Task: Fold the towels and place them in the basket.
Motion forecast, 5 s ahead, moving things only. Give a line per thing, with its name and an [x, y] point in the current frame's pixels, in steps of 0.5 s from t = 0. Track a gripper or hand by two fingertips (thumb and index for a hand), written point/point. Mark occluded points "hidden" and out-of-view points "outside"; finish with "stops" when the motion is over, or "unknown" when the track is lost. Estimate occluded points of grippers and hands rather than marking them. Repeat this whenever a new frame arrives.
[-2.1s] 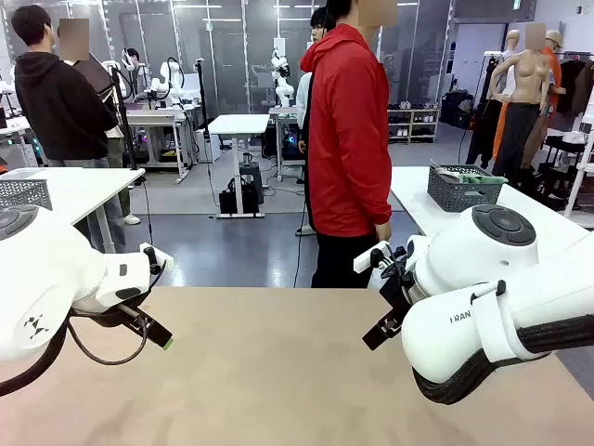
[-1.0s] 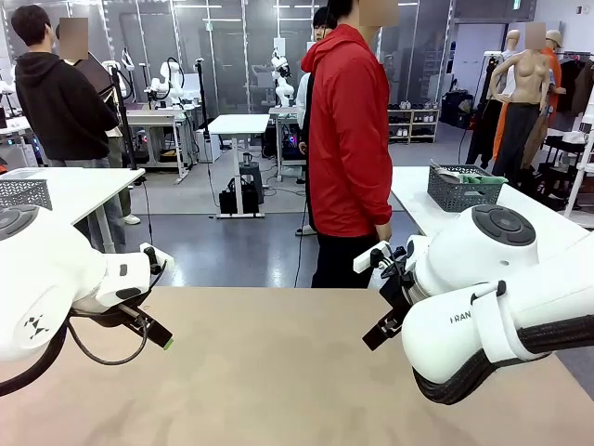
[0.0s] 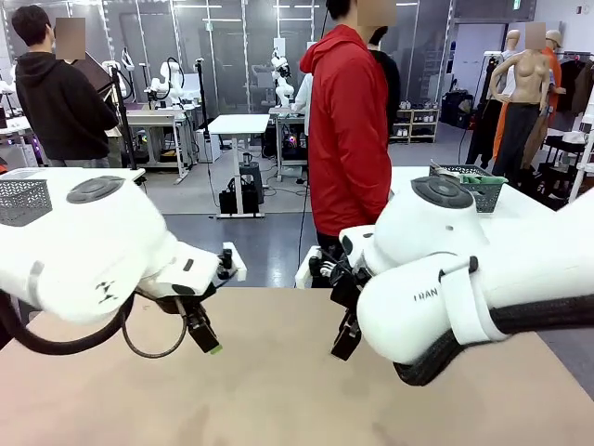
hand on the left: outside outside outside outside outside outside [388, 243]/[375, 248] [387, 245]/[374, 250] [385, 251]/[373, 256] [389, 253]/[376, 258] [392, 256]/[380, 261]
robot's left gripper: [216, 350]/[202, 315] [212, 345]/[215, 306] [198, 352]/[205, 314] [198, 353]/[205, 315] [198, 352]/[205, 315] [198, 317]/[206, 285] [148, 244]/[169, 217] [91, 192]/[114, 166] [86, 190]/[109, 164] [71, 164]/[93, 137] [18, 103]/[39, 79]
robot's right gripper: [351, 315]/[335, 353] [342, 319]/[343, 359] [335, 312]/[339, 349] [333, 310]/[336, 347] [333, 309]/[336, 346] [340, 276]/[341, 309] [390, 222]/[401, 249] [439, 170]/[454, 196] [440, 168]/[455, 195] [464, 135]/[479, 161] [540, 72]/[556, 94]

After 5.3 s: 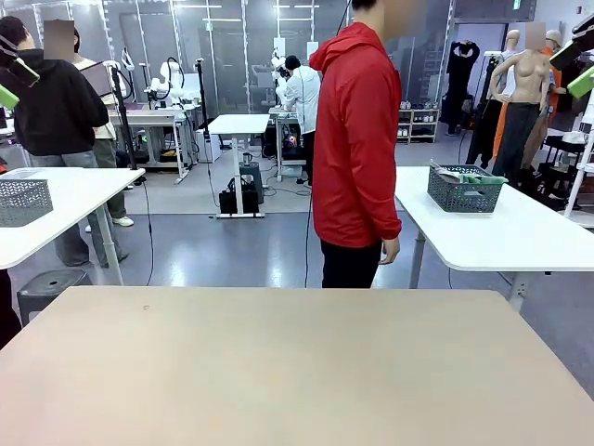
light blue towel: [459, 182] [459, 182] hidden hidden [459, 132] [459, 140] [448, 159] [437, 172] hidden [437, 172] [437, 172]
dark gray perforated basket: [465, 189] [465, 189] [465, 189] [447, 178] [454, 144] [470, 126] [476, 118] [475, 129] [480, 195] [528, 220] [544, 224]
green towel: [473, 179] [473, 179] [473, 179] [456, 169] [449, 143] [439, 159] [431, 177] [431, 177] hidden [431, 177] [431, 177]
gray-blue towel: hidden hidden hidden hidden hidden [463, 149] [459, 164] [455, 180] stops
hand on the left: [394, 257]/[381, 263] [432, 214]/[424, 222] [466, 187]/[465, 197] [466, 169]/[465, 180] [466, 137]/[468, 146] [474, 119]/[480, 125] [479, 111]/[485, 117] [479, 121]/[484, 129] [465, 180]/[468, 191] [381, 245]/[377, 252] [376, 256]/[366, 262]
hand on the right: outside outside outside outside [435, 111]/[442, 115] [439, 113]/[446, 116] [445, 108]/[453, 113] [450, 113]/[458, 120] [458, 168]/[468, 176] [500, 191]/[514, 194] [482, 182]/[494, 182]
robot's right gripper: [544, 76]/[561, 97] [545, 82]/[564, 101] [545, 82]/[564, 101] [545, 82]/[564, 101] [542, 81]/[561, 101] [544, 81]/[568, 100] [543, 90]/[574, 109] [543, 94]/[575, 112] [548, 99]/[577, 115] [548, 102]/[575, 116] [548, 106]/[575, 120]

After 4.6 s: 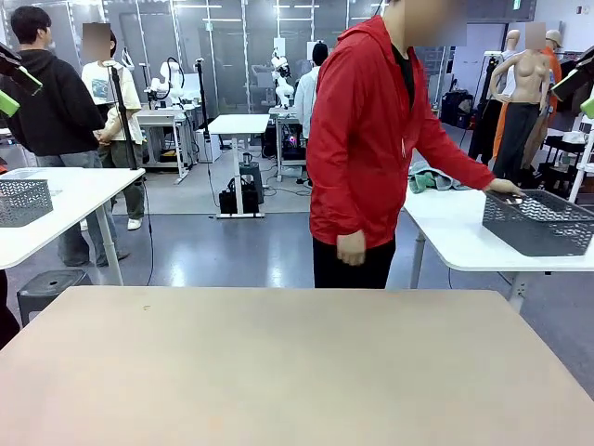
light blue towel: [437, 172] [437, 172] [437, 172] [439, 168] [442, 160] [445, 153] [366, 190] [341, 219] [332, 243] [291, 263] [253, 318]
dark gray perforated basket: [540, 223] [545, 224] [550, 225] stops
hand on the left: [361, 258]/[355, 264] [380, 256]/[369, 261] [398, 253]/[384, 258] [398, 240]/[387, 246] [386, 219]/[382, 227] [373, 199]/[378, 207] [357, 172]/[364, 179] [334, 174]/[340, 183] [284, 202]/[287, 214] [231, 216]/[236, 226] [154, 202]/[148, 214]
hand on the right: [510, 193]/[524, 195] [475, 180]/[486, 178] [441, 166]/[449, 162] [431, 148]/[438, 143] [439, 126]/[446, 122] [446, 105]/[454, 101] [383, 129]/[396, 132] [358, 158]/[362, 167] [356, 188]/[352, 198] [343, 223]/[338, 235] [356, 198]/[352, 211]
robot's left gripper: [16, 109]/[40, 88] [16, 109]/[40, 88] [16, 109]/[40, 88] [16, 109]/[40, 88] [16, 109]/[40, 88] [16, 110]/[41, 91] [19, 109]/[45, 91] [19, 109]/[45, 91] [19, 109]/[45, 91] [26, 110]/[50, 92] [27, 108]/[54, 92]

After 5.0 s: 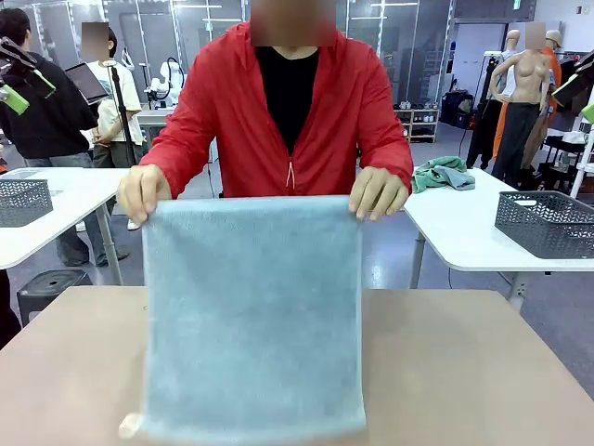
light blue towel: [253, 318] [262, 381] [270, 372] stops
hand on the left: [154, 202]/[148, 214] [203, 312]/[201, 325] [208, 301]/[209, 314] [219, 286]/[219, 301] [303, 252]/[307, 262] [363, 213]/[364, 225] [384, 195]/[383, 207] outside outside outside outside
hand on the right: [356, 198]/[352, 211] [339, 320]/[338, 333] [341, 307]/[342, 319] [344, 289]/[351, 301] [354, 256]/[361, 266] [379, 214]/[389, 220] outside outside outside outside outside
robot's left gripper: [27, 108]/[54, 92] [27, 108]/[55, 93] [27, 108]/[55, 93] [27, 108]/[55, 93] [27, 108]/[55, 93] [49, 112]/[80, 96] [128, 185]/[158, 164] [129, 258]/[152, 231] [139, 280]/[161, 249] [139, 279]/[161, 248] [147, 317]/[171, 280]
robot's right gripper: [549, 108]/[576, 121] [549, 108]/[576, 121] [549, 108]/[576, 121] [549, 108]/[576, 121] [549, 108]/[576, 121] [523, 111]/[548, 125] [443, 171]/[444, 200] [396, 258]/[393, 299] [378, 278]/[377, 319] [377, 279]/[377, 320] [370, 316]/[372, 361]

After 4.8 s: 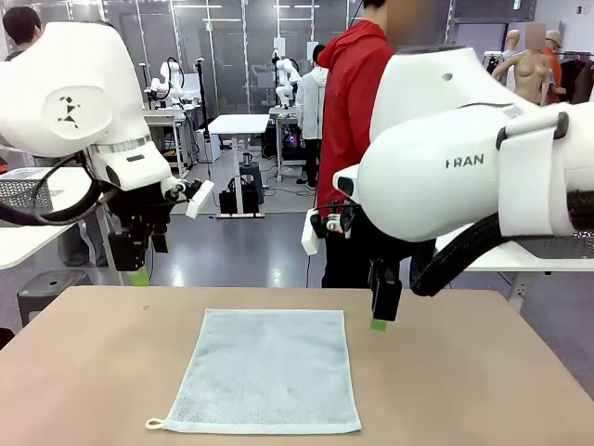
green towel: hidden [444, 167] [480, 154] [466, 183] [444, 205] [442, 204] [442, 204] [443, 203] [436, 193] [429, 183] [427, 184]
hand on the left: outside [448, 165]/[448, 176] [480, 129]/[482, 139] [455, 166]/[453, 177] [441, 193]/[436, 206] [454, 191]/[451, 203] [463, 195]/[464, 205] [471, 199]/[477, 206] [453, 188]/[454, 197] [434, 177]/[431, 187] [423, 175]/[419, 185]
hand on the right: outside [422, 147]/[429, 149] [446, 121]/[453, 119] outside outside outside outside outside outside [414, 151]/[426, 156] [421, 163]/[433, 167]
robot's left gripper: [143, 288]/[165, 255] [155, 376]/[179, 331] [175, 435]/[195, 384] [185, 424]/[202, 375] [184, 424]/[202, 375] [178, 443]/[195, 394] outside/[191, 401] outside/[185, 400] outside/[185, 403] [173, 444]/[186, 409] [174, 442]/[185, 410]
robot's right gripper: [374, 289]/[375, 330] [371, 358]/[376, 405] [350, 375]/[354, 421] [336, 391]/[340, 437] [336, 391]/[339, 436] [339, 393]/[343, 438] [342, 397]/[347, 441] [342, 399]/[348, 441] [342, 405]/[348, 444] [346, 409]/[351, 444] [346, 405]/[351, 441]

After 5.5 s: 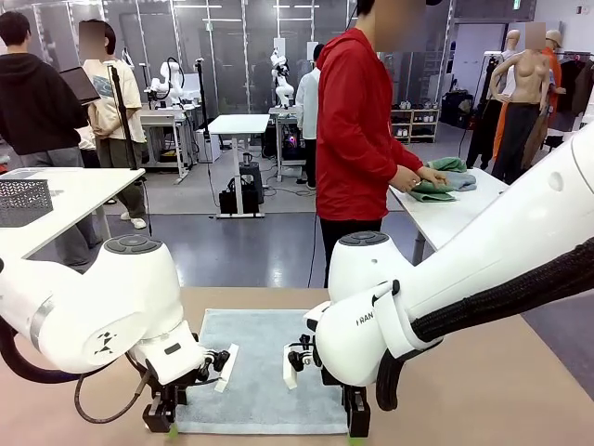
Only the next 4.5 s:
hand on the left: [419, 179]/[415, 189] [420, 182]/[418, 192] [435, 192]/[431, 203] [447, 204]/[445, 215] [460, 216]/[458, 227] [467, 223]/[467, 234] outside [434, 233]/[432, 245] [390, 232]/[383, 241] [408, 230]/[400, 238]
robot's left gripper: [171, 439]/[183, 409] [172, 434]/[180, 414] [174, 428]/[177, 419] [175, 424]/[175, 423] [175, 424]/[175, 423] [178, 416]/[178, 416] [176, 410]/[176, 410] [168, 432]/[174, 417] [167, 437]/[174, 419] [171, 428]/[172, 427]
robot's right gripper: [347, 408]/[352, 444] [347, 413]/[351, 441] [347, 421]/[348, 430] [346, 424]/[346, 426] [346, 424]/[346, 426] [346, 422]/[346, 424] [345, 415]/[345, 417] stops

